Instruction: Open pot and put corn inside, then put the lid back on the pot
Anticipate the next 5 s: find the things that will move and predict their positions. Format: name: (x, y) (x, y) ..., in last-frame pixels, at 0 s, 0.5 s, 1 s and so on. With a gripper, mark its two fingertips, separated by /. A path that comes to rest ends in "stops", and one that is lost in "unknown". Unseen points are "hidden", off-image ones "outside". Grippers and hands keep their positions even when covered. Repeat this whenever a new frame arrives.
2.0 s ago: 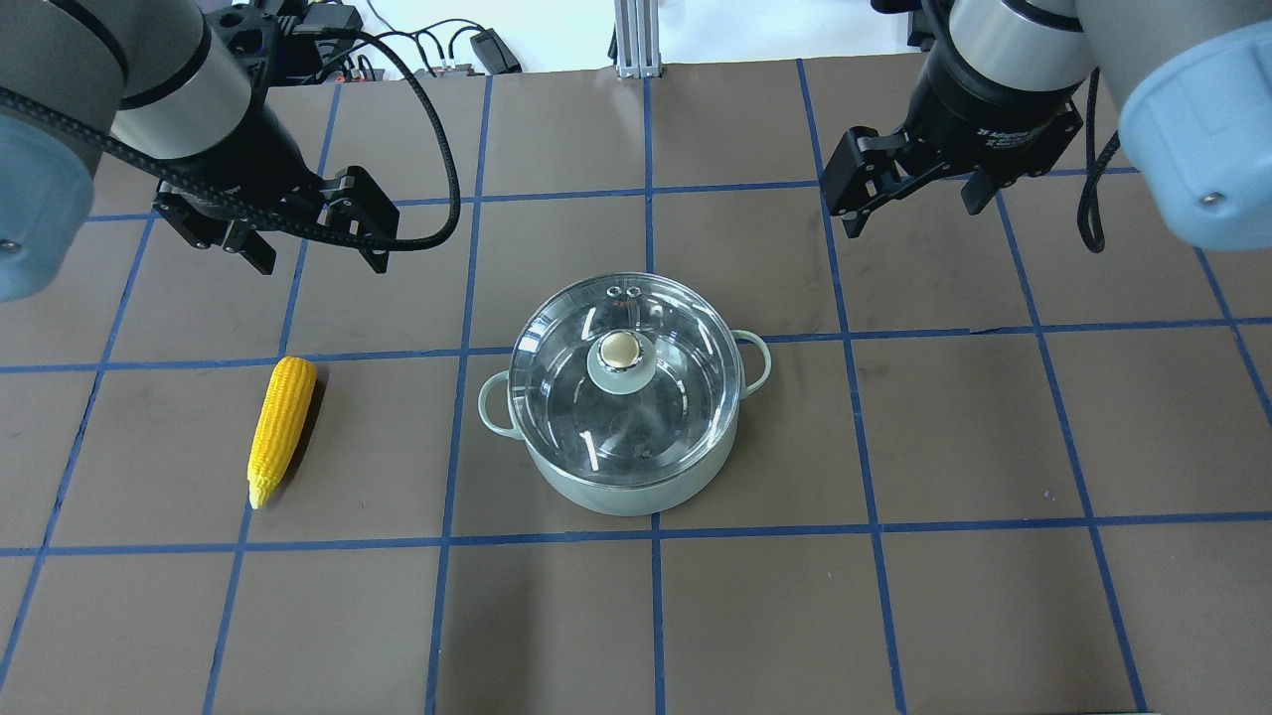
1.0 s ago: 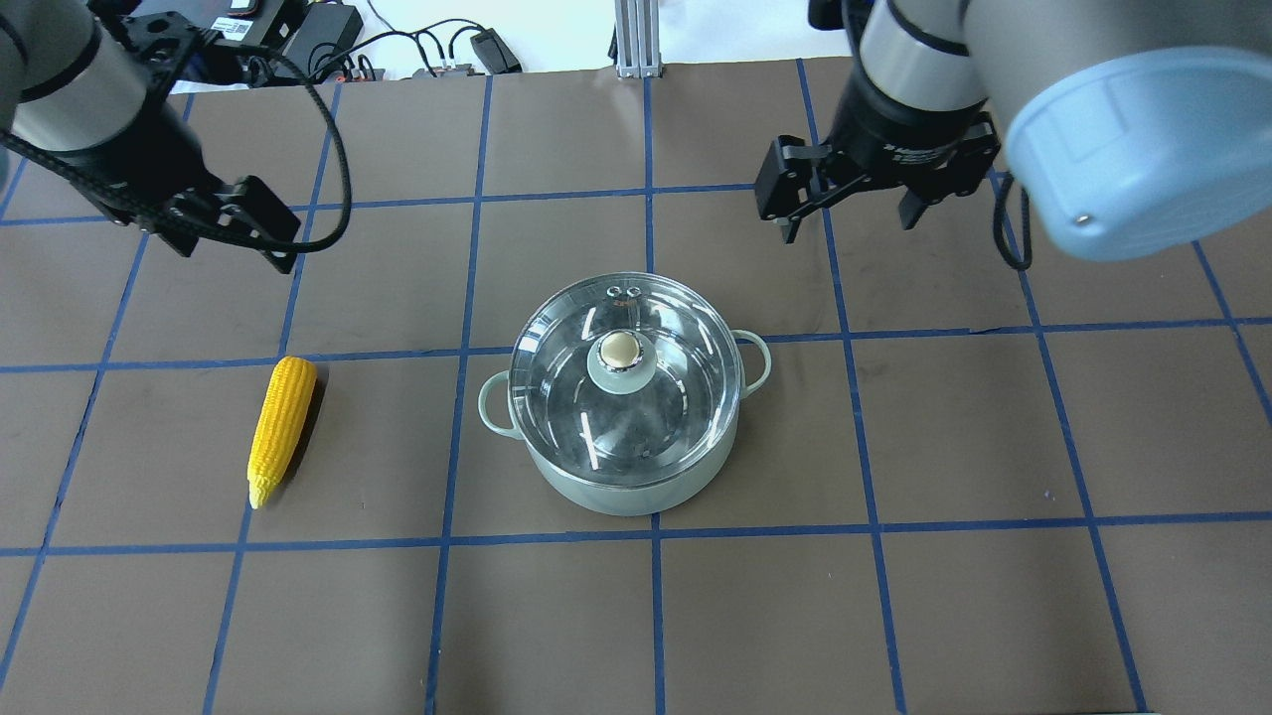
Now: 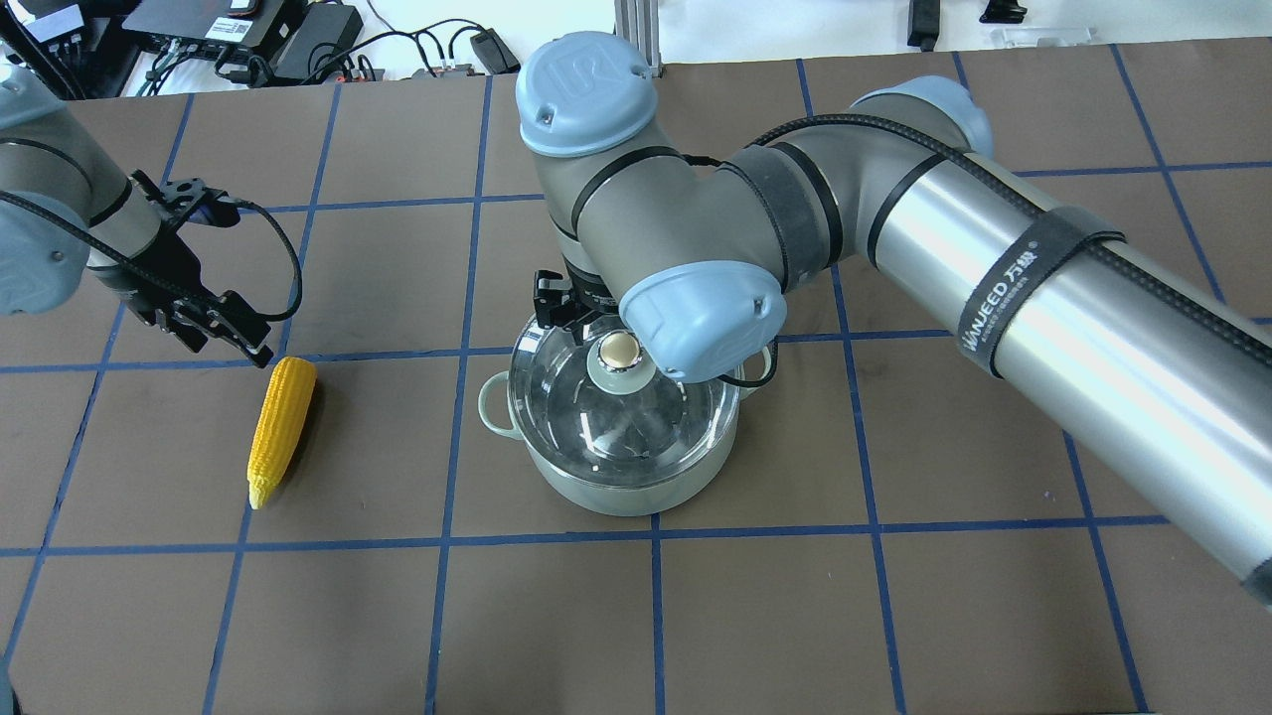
yellow corn cob: (280, 429) (280, 429) (280, 429) (277, 436) (263, 440) (271, 373) (382, 322) (524, 327) (591, 349) (598, 373) (602, 386)
glass pot lid with knob: (624, 377) (624, 377) (626, 377) (628, 361) (674, 316) (883, 238) (1016, 223) (1080, 214) (1106, 214) (1096, 223) (1084, 242)
robot's left gripper: (201, 343)/(262, 357) (240, 371)/(295, 383) (255, 381)/(307, 391) (271, 391)/(302, 397) (260, 403)/(287, 404) (248, 341)/(277, 340) (371, 261)/(399, 263) (524, 266)/(552, 270) (584, 299)/(611, 301) (587, 335)/(613, 337) (588, 339)/(617, 342)
robot's right gripper: (584, 335)/(674, 334) (585, 351)/(671, 352) (593, 356)/(657, 356) (599, 351)/(645, 352) (618, 300)/(666, 301) (815, 218)/(865, 212) (993, 199)/(1040, 187) (1055, 195)/(1103, 181) (1094, 186)/(1148, 172) (1078, 199)/(1135, 188) (1059, 205)/(1112, 193)

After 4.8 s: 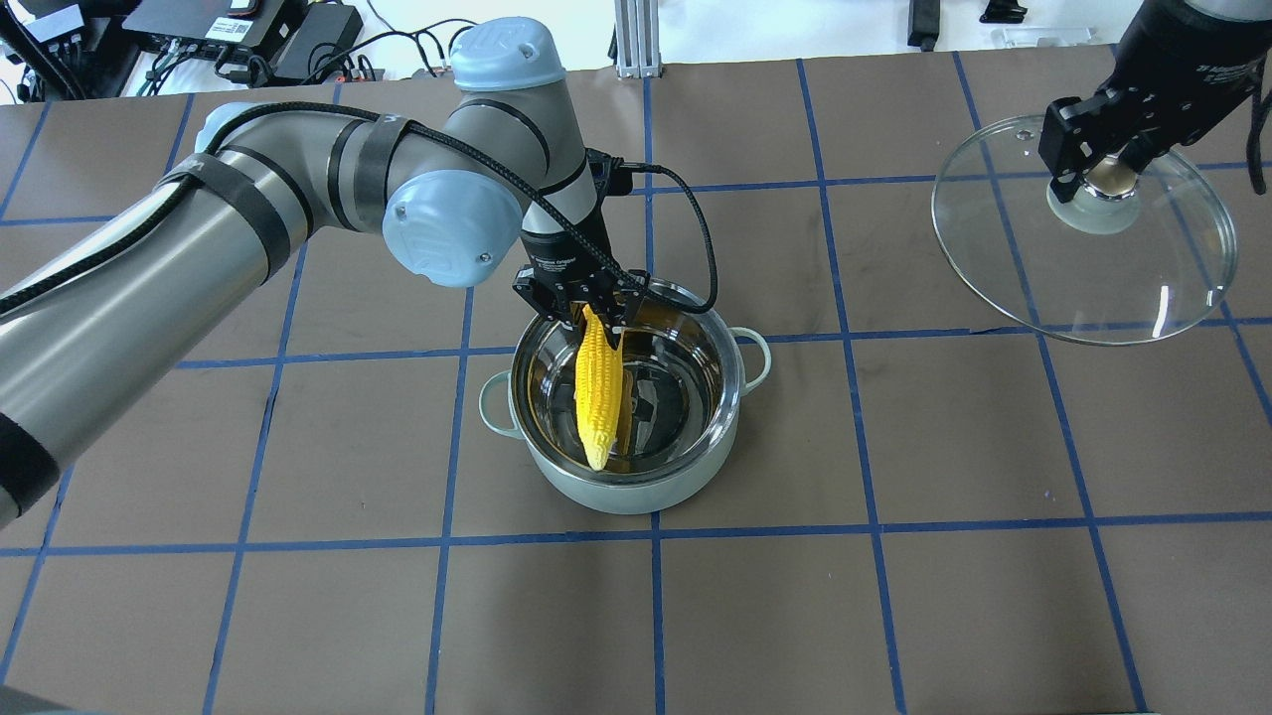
glass pot lid with knob: (1083, 228) (1085, 262) (1074, 274) (1051, 279) (871, 298) (725, 326) (625, 361) stops
robot's left gripper: (587, 342)/(612, 344) (579, 327)/(632, 331) (546, 318)/(623, 323) (484, 261)/(572, 271) (345, 199)/(439, 212) (225, 181)/(331, 184) (213, 223)/(323, 223) (217, 233)/(325, 233) stops
robot's right gripper: (1066, 200)/(1121, 189) (1055, 229)/(1108, 217) (1064, 242)/(1119, 230) (1022, 246)/(1079, 236) (884, 265)/(940, 258) (695, 293)/(747, 290) (593, 325)/(642, 326) (592, 329)/(639, 330) (594, 333)/(640, 333) (595, 337)/(641, 338) (597, 344)/(642, 344)

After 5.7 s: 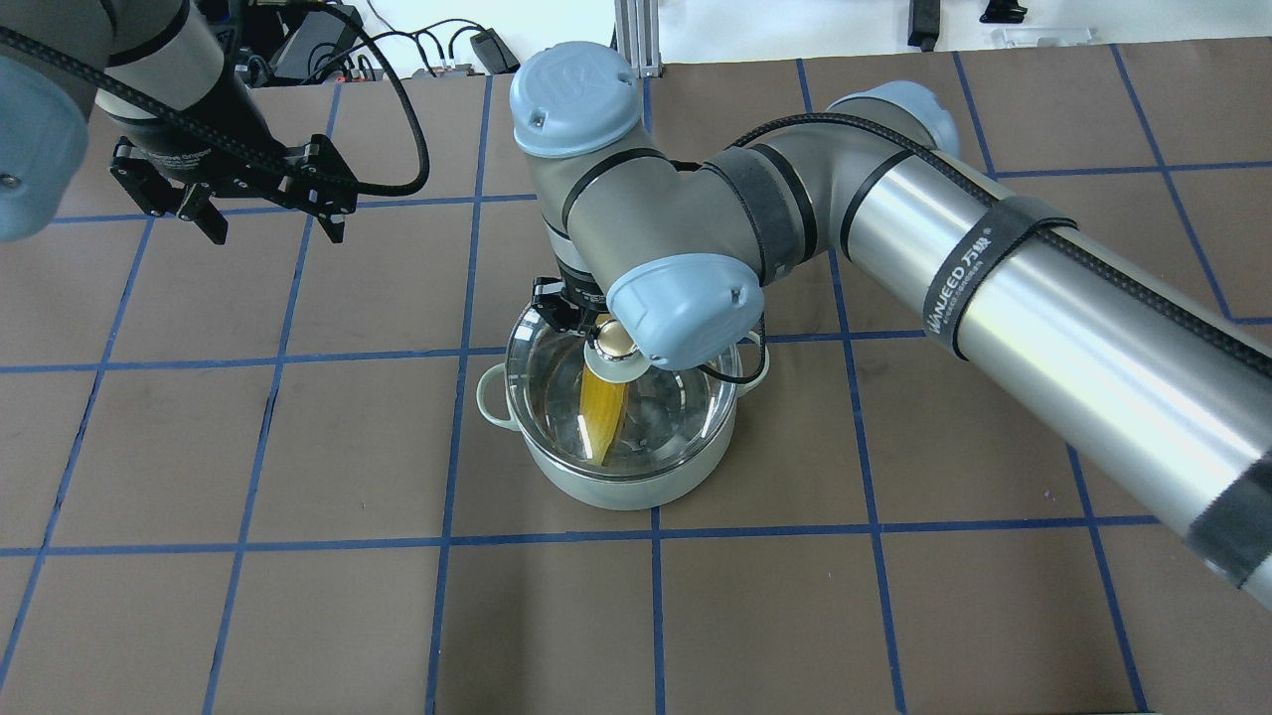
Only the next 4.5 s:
robot's left gripper: (253, 240)/(357, 238) (281, 248)/(383, 243) stops
robot's right gripper: (597, 346)/(642, 346) (598, 349)/(643, 349) (598, 350)/(643, 351) (592, 343)/(654, 344) (669, 230)/(764, 226) (863, 178)/(973, 159) (886, 187)/(998, 165) (891, 192)/(1006, 170) stops

